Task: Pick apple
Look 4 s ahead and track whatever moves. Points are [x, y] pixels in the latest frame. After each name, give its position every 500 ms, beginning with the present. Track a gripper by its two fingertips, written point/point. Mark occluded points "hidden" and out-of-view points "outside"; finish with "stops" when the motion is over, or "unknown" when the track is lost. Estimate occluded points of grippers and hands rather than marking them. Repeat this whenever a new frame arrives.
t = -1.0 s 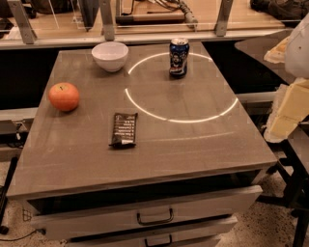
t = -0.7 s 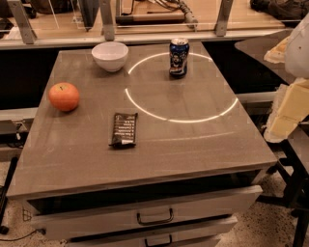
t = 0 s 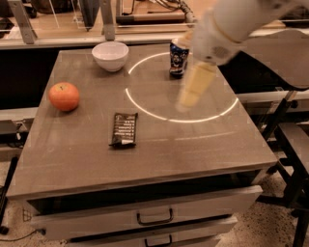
red apple: [64, 96] [64, 96] [64, 96] [64, 96] [64, 96] [64, 96] [63, 96] [64, 98] [71, 94]
robot gripper: [181, 108]/[178, 43] [145, 102]/[139, 38] [134, 101]/[132, 39] [117, 101]/[120, 42] [90, 102]/[98, 50] [67, 109]/[74, 62] [52, 113]/[58, 76] [51, 107]/[55, 83] [59, 102]/[64, 80]

